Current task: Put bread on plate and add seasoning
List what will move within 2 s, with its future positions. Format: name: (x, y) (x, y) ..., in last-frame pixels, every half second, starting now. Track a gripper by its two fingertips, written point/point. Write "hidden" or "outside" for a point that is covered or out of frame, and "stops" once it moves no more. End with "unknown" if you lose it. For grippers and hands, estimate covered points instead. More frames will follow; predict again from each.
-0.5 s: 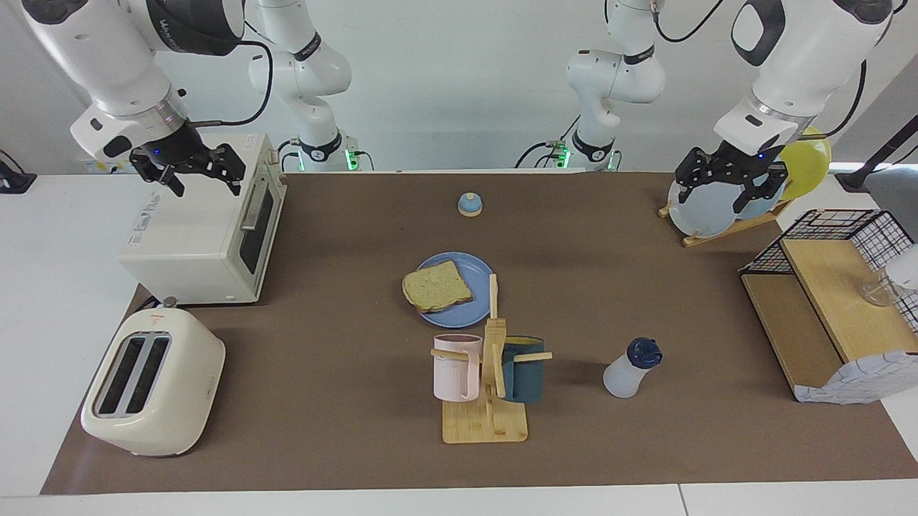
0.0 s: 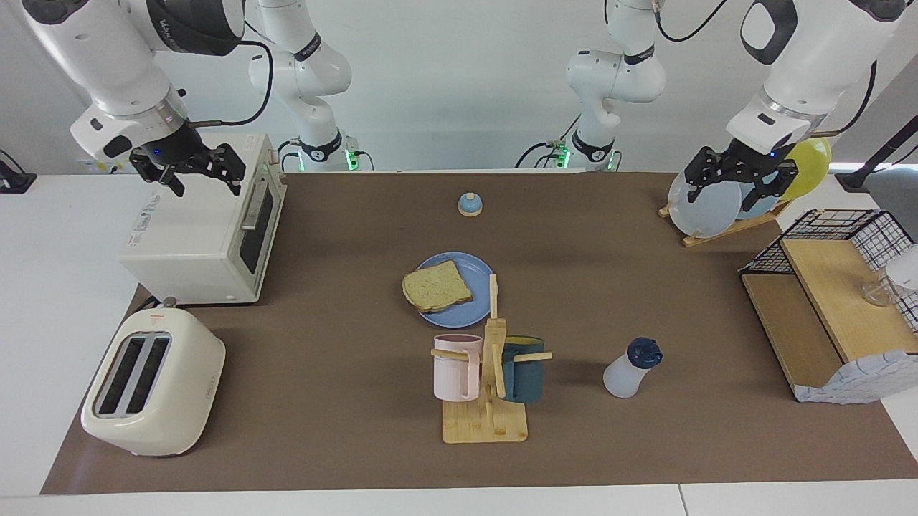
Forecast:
robot's left gripper: (695, 198)/(746, 206) (696, 192)/(746, 196) (701, 158)/(750, 158) (695, 174)/(743, 173) (701, 170)/(750, 168)

